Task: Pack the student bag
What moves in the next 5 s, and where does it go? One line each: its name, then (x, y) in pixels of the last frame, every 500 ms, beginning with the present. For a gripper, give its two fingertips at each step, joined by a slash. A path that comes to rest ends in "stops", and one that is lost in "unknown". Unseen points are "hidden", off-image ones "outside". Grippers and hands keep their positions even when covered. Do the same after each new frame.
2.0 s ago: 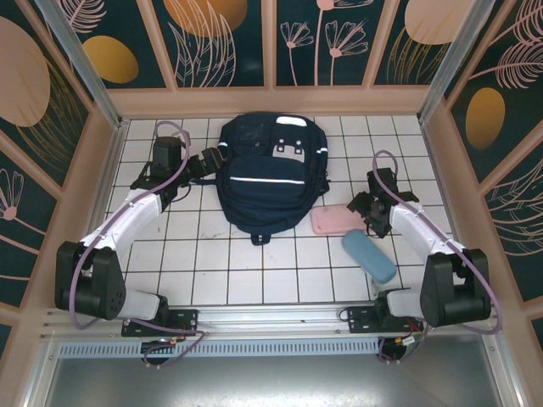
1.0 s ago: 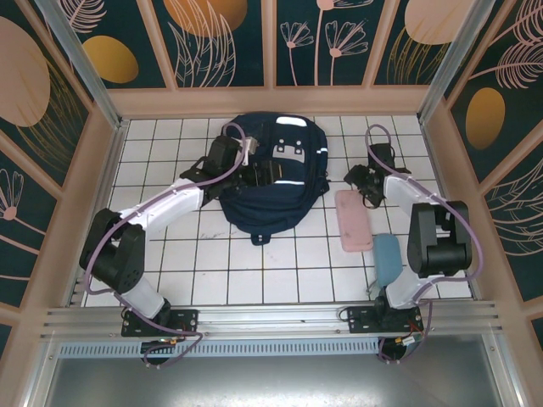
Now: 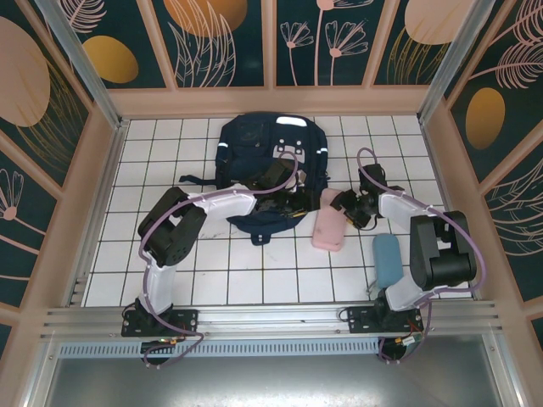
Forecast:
pink pencil case: (331, 220) (331, 220) (330, 219) (329, 218) (329, 217) (329, 215) (327, 215) (322, 187) (248, 169) (220, 165) (220, 169)
left gripper: (316, 200)/(307, 212) (317, 205)/(306, 216) (321, 216)/(309, 226) (324, 220)/(312, 230) (326, 217)/(315, 228) (326, 214)/(319, 226) (324, 215)/(321, 225) (316, 190)/(318, 195) (249, 176)/(248, 182) (224, 174)/(222, 180) (223, 178)/(222, 185)
right gripper: (333, 203)/(348, 220) (332, 203)/(349, 220) (331, 213)/(346, 227) (332, 219)/(343, 233) (333, 217)/(342, 232) (334, 214)/(339, 229) (333, 215)/(339, 231) (341, 187)/(356, 205) (309, 188)/(322, 206) (295, 190)/(305, 203) (292, 181)/(300, 191)

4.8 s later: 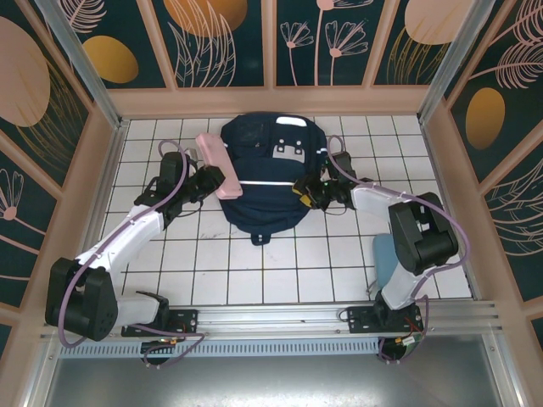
navy blue backpack: (271, 174) (268, 167) (265, 161) (263, 158) (265, 160) (270, 165) stops
pink pencil case: (219, 166) (223, 174) (244, 188) (278, 200) (273, 189) (255, 181) (253, 184) (252, 182) (253, 175) (254, 173) (256, 171)
left gripper: (222, 175)/(221, 181) (224, 184)/(224, 190) (242, 198)/(243, 204) (273, 206)/(273, 213) (270, 192)/(267, 199) (250, 186)/(246, 197) (243, 188)/(241, 197) (247, 201)/(244, 210) (250, 194)/(248, 201) (254, 194)/(252, 200) (260, 194)/(258, 200)
right gripper: (294, 189)/(301, 199) (291, 170)/(297, 178) (288, 153)/(293, 159) (288, 145)/(292, 150) (294, 148)/(299, 153) (303, 157)/(307, 162) (301, 165)/(306, 170) stops

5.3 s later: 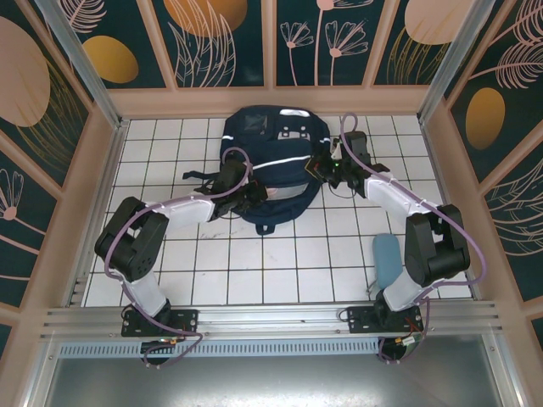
light blue pencil case: (388, 264) (388, 264) (388, 264) (388, 264) (387, 264) (382, 257) (366, 224) (364, 223) (349, 226) (346, 221) (344, 215)
left gripper: (265, 192)/(263, 198) (260, 186)/(261, 192) (252, 181)/(255, 187) (232, 175)/(236, 181) (234, 176)/(237, 182) (236, 176)/(238, 183) (240, 175)/(242, 181) (243, 174)/(245, 180) (248, 176)/(249, 182) (256, 185)/(254, 190) (265, 194)/(260, 199)
right gripper: (305, 166)/(309, 171) (305, 166)/(309, 171) (308, 168)/(318, 178) (361, 198)/(375, 212) (362, 214)/(377, 231) (358, 221)/(376, 240) (344, 198)/(362, 215) (348, 206)/(367, 225) (338, 211)/(360, 234) (338, 211)/(354, 228) (338, 211)/(349, 222)

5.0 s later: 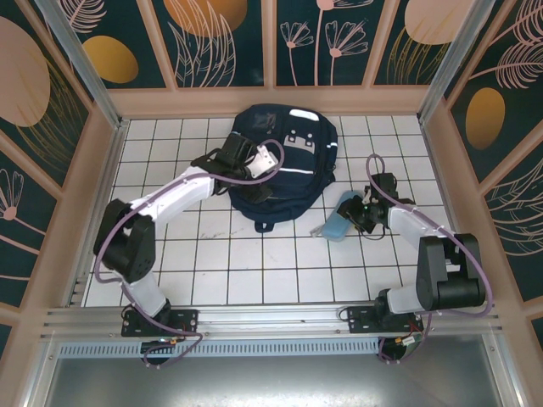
light blue pencil case: (344, 215) (340, 214) (340, 212) (332, 200) (312, 180) (304, 167) (304, 163) (304, 160) (303, 155) (303, 151) (303, 149)
left gripper: (265, 194)/(260, 199) (265, 192)/(258, 195) (261, 184)/(255, 187) (264, 168)/(259, 171) (269, 160)/(264, 162) (270, 160)/(265, 163) (270, 160)/(265, 163) (270, 160)/(265, 163) (270, 161)/(265, 163) (269, 161)/(264, 164) (273, 158)/(268, 163)
right gripper: (338, 211)/(349, 222) (336, 209)/(347, 221) (336, 209)/(346, 221) (331, 197)/(340, 209) (313, 177)/(322, 188) (302, 164)/(316, 176) (305, 173)/(316, 182) (303, 186)/(309, 192) (292, 190)/(298, 196) (282, 190)/(288, 197) (280, 182)/(286, 190)

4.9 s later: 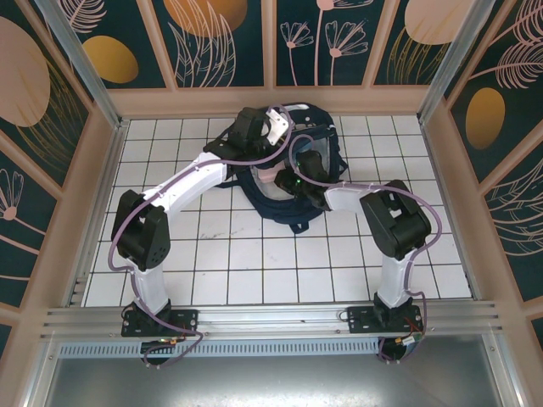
left gripper: (268, 162)/(263, 165) (292, 142)/(286, 155) (243, 146)/(240, 157) (233, 155)/(232, 165) (237, 159)/(235, 168) (247, 166)/(245, 175) (252, 171)/(248, 178) (253, 171)/(247, 180) (256, 169)/(250, 177) (257, 168)/(252, 175) (258, 167)/(253, 173)
right gripper: (275, 179)/(281, 186) (300, 196)/(307, 206) (311, 176)/(320, 190) (306, 168)/(316, 184) (311, 171)/(319, 184) (322, 167)/(328, 177) (324, 166)/(330, 176) stops

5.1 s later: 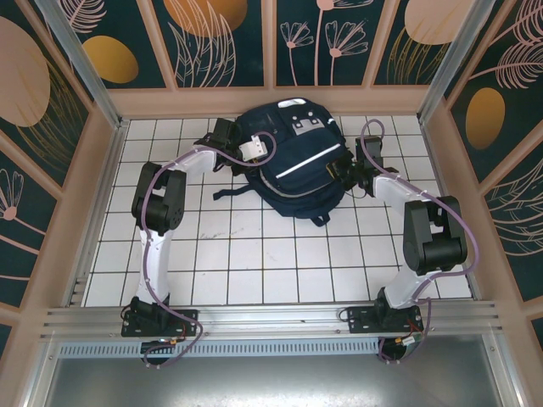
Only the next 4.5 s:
navy blue backpack: (293, 159) (293, 159) (293, 159) (288, 160) (282, 163) stops
left gripper: (258, 167)/(254, 173) (258, 168)/(255, 172) (257, 167)/(255, 171) (252, 175)/(249, 178) (269, 194)/(266, 198) (250, 182)/(250, 191) (227, 175)/(231, 184) (226, 174)/(230, 182) (230, 173)/(234, 182) (234, 172)/(237, 182)
right gripper: (327, 167)/(332, 176) (327, 167)/(332, 176) (327, 167)/(332, 176) (323, 166)/(328, 175) (320, 151)/(324, 158) (298, 168)/(307, 179) (259, 195)/(267, 205) (255, 196)/(264, 204) (255, 194)/(264, 201) (255, 192)/(264, 199)

